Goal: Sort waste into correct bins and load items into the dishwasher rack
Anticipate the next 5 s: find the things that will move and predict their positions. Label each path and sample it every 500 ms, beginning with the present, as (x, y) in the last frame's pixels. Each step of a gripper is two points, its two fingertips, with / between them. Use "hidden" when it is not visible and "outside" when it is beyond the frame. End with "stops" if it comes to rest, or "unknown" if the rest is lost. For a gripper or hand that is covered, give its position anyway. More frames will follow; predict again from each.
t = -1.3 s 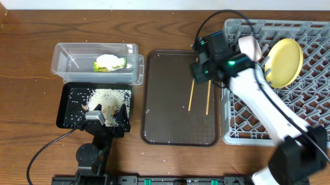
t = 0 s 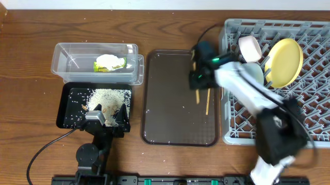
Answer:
wooden chopstick: (196, 75) (234, 50) (234, 73) stops
wooden chopstick: (209, 88) (209, 88) (209, 88) (213, 74) (218, 58) (228, 54) (234, 60) stops
right gripper: (195, 76)/(197, 76) (232, 58)/(235, 58) (211, 73)/(220, 72) (212, 70)/(218, 69) (217, 66)/(221, 65) (227, 62)/(232, 63) (226, 71)/(242, 69) (214, 86)/(246, 80) (227, 99)/(260, 91) (231, 108)/(261, 97) (227, 111)/(257, 101)

